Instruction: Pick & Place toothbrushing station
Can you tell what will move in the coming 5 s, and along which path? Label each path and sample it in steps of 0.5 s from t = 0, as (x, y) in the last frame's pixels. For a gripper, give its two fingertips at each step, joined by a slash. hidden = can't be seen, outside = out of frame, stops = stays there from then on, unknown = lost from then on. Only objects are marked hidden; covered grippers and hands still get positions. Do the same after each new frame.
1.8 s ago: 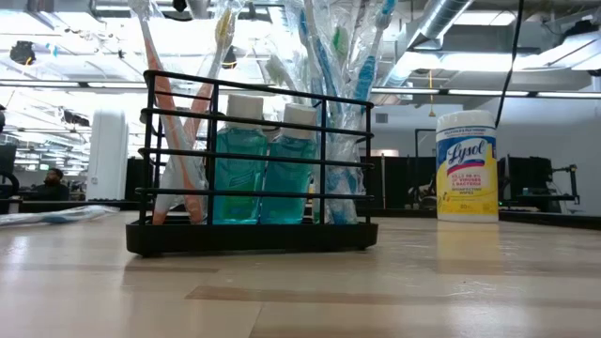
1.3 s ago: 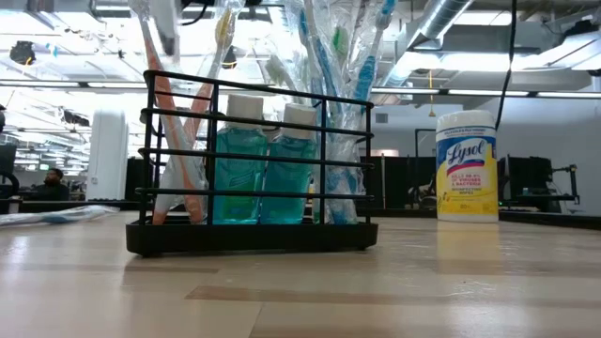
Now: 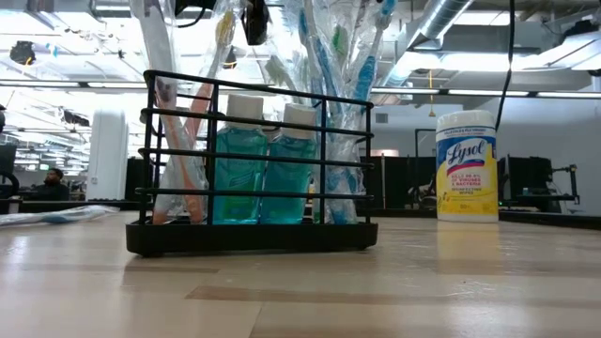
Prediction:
wrapped purple toothbrush: (158, 45) (156, 45) (164, 85) (169, 110) stops
wrapped blue toothbrush: (53, 217) (53, 217) (53, 217) (53, 217) (53, 217) (53, 217) (53, 217) (53, 217) (53, 217) (65, 166) (80, 115)
robot's left gripper: (226, 12)/(229, 3) (226, 12)/(229, 4) (225, 12)/(229, 3) (225, 12)/(229, 3) (218, 42)/(223, 32) (222, 109)/(237, 97) (159, 157)/(182, 151) (92, 186)/(118, 185) (83, 212)/(109, 211) (121, 207)/(123, 206) (210, 19)/(210, 19)

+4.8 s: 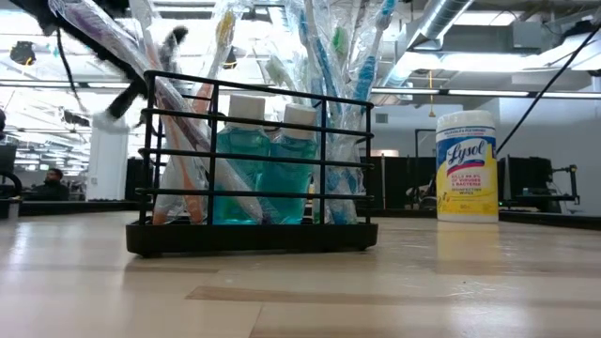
wrapped blue toothbrush: (80, 115) hidden hidden hidden (333, 8) (346, 11) (347, 22) (333, 33) (345, 33) (346, 99) (342, 104)
robot's left gripper: (194, 115)/(194, 114) outside outside outside outside outside outside outside outside outside outside

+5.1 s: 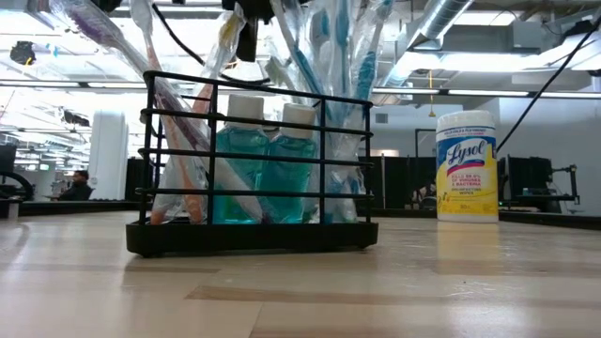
robot's left gripper: outside (356, 24)/(357, 23) (352, 26)/outside (350, 32)/outside (341, 34)/outside outside outside outside outside outside outside

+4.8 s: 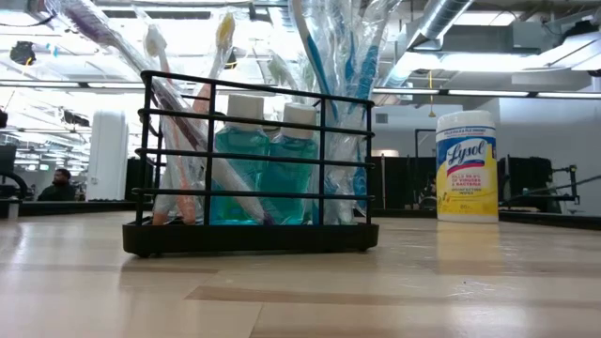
robot's left gripper: outside outside outside (169, 15)/(167, 1) (168, 109)/(168, 100) (153, 98)/(140, 84) (151, 97)/(138, 82) (153, 99)/(142, 82) stops
robot's right gripper: outside outside outside (465, 57)/(465, 69) (454, 109)/(455, 116) (458, 111)/(452, 122) (462, 108)/(454, 119) stops

